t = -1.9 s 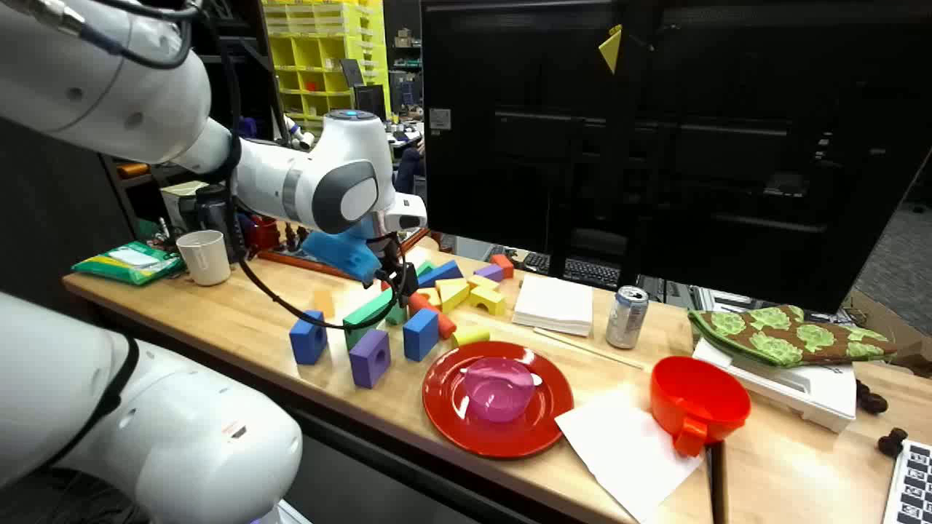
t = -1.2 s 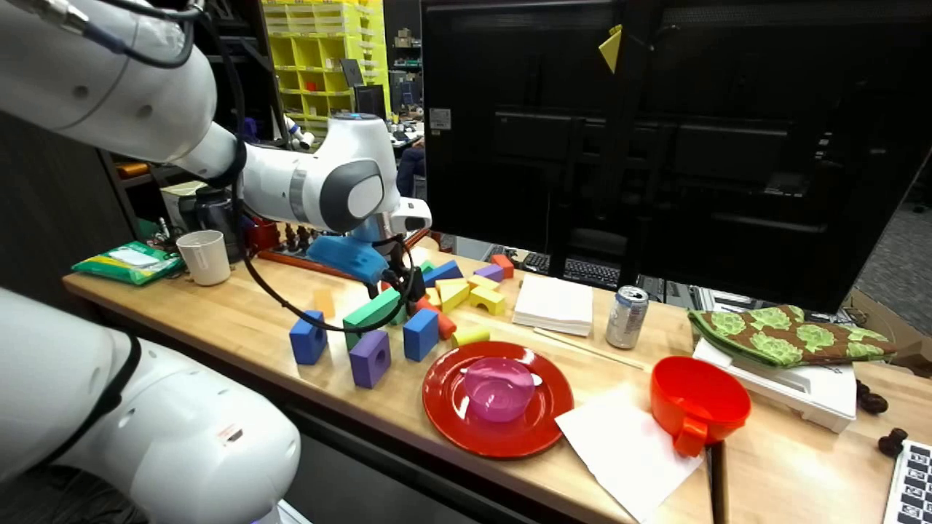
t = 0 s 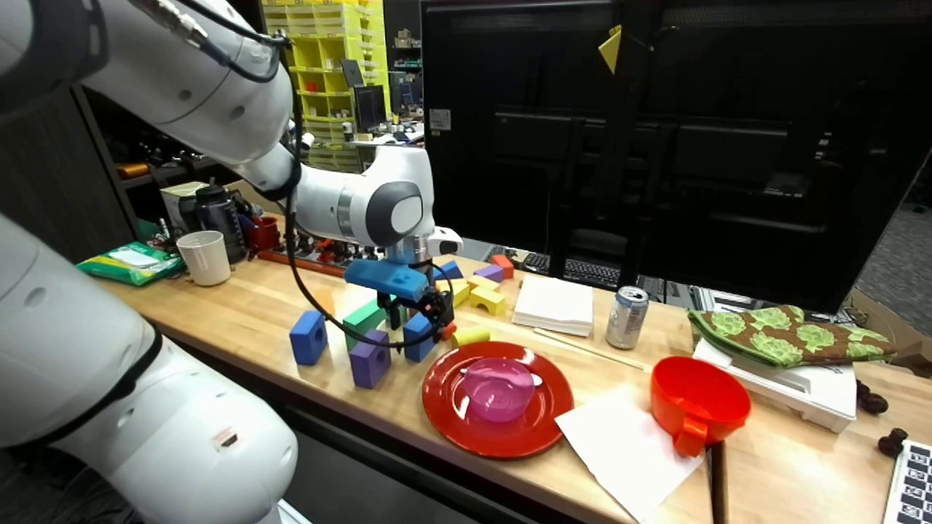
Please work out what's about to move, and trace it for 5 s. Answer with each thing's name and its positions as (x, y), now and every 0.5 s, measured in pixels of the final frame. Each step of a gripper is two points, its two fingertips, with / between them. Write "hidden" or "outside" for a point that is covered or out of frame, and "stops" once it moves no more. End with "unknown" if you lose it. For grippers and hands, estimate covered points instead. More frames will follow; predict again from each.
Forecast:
blue foam block: (421, 335) (421, 335) (421, 335) (426, 340) (423, 344) (414, 337) (403, 324) (391, 311) (376, 299) (366, 286) (358, 279)
gripper: (435, 341)/(397, 329) (439, 335)/(402, 324) (444, 333)/(408, 322) (439, 347)/(418, 340) (435, 350)/(419, 344) (415, 353)/(400, 347) (409, 332)/(394, 330) (400, 317)/(385, 316) (387, 303)/(373, 303) (375, 290)/(361, 290) (364, 282)/(349, 280)

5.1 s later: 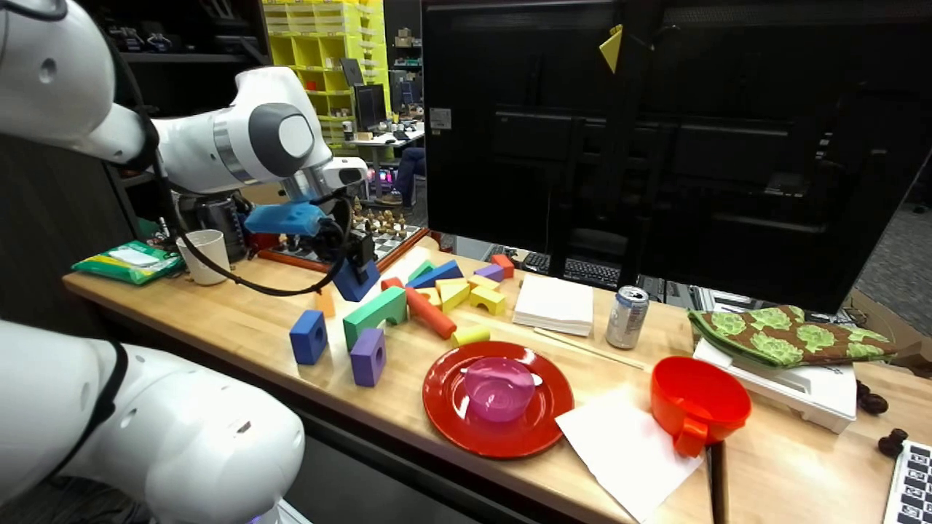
blue foam block: (357, 278) (365, 275) (372, 273) (373, 276) (374, 281) stops
gripper: (364, 282)/(349, 280) (370, 284)/(355, 282) (380, 278)/(364, 276) (381, 282)/(366, 279) (382, 287)/(367, 284) (384, 291)/(368, 288) (392, 291)/(360, 284) (384, 285)/(348, 278) (373, 296)/(334, 290) (367, 330)/(321, 327) (395, 328)/(348, 333)

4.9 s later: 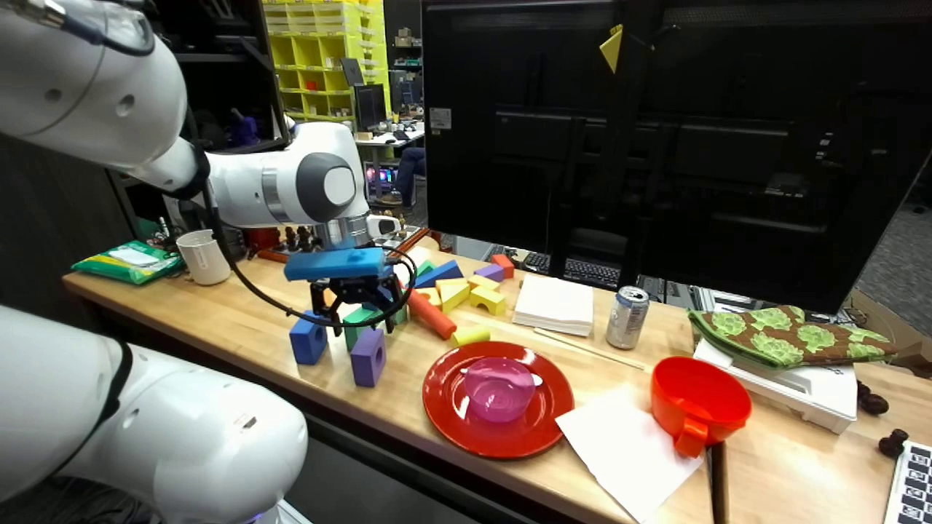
gripper: (388, 332)/(340, 335) (405, 332)/(358, 337) (406, 336)/(360, 339) (402, 337)/(355, 338) (396, 323)/(351, 327) (394, 320)/(349, 325) (396, 326)/(352, 327) (398, 342)/(356, 340) (389, 350)/(369, 349) (387, 347)/(368, 346) (394, 344)/(362, 344)

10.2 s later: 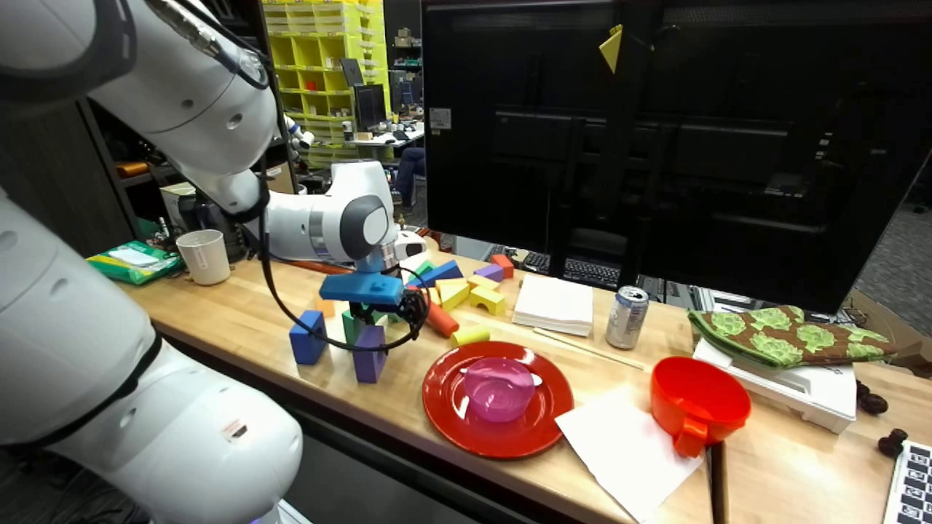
blue foam block: hidden hidden hidden hidden (375, 287) (373, 288) (369, 295) (365, 301) stops
gripper: (414, 338)/(374, 334) (420, 340)/(381, 335) (431, 335)/(393, 330) (431, 331)/(393, 325) (430, 320)/(392, 315) (429, 303)/(391, 298) (418, 281)/(381, 278) (387, 255)/(356, 259) (360, 259)/(336, 269) (355, 280)/(330, 292) (354, 284)/(328, 296)

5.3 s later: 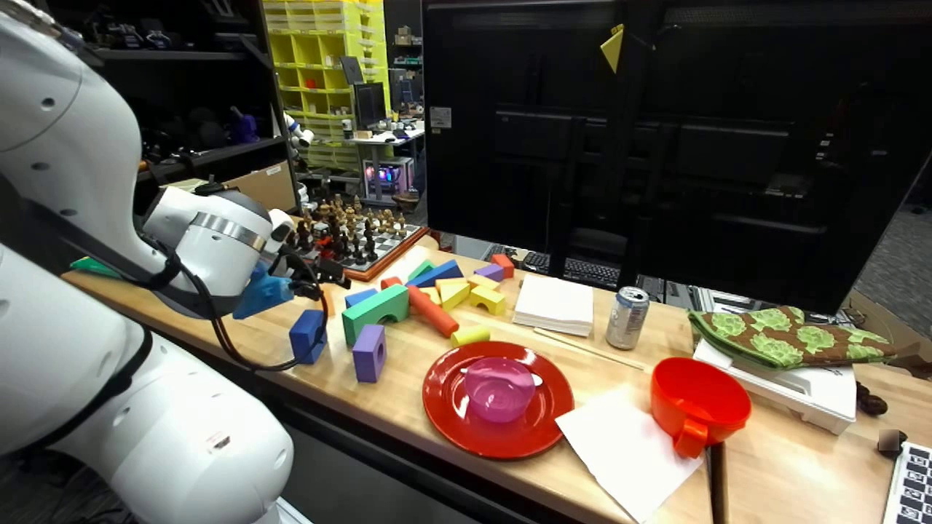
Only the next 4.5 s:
gripper: (349, 286)/(320, 296) (334, 286)/(304, 297) (301, 294)/(266, 302) (271, 295)/(233, 304) (272, 292)/(233, 303) (266, 298)/(224, 307) (262, 308)/(213, 315) (291, 302)/(242, 305) (304, 314)/(256, 313) (308, 319)/(261, 317)

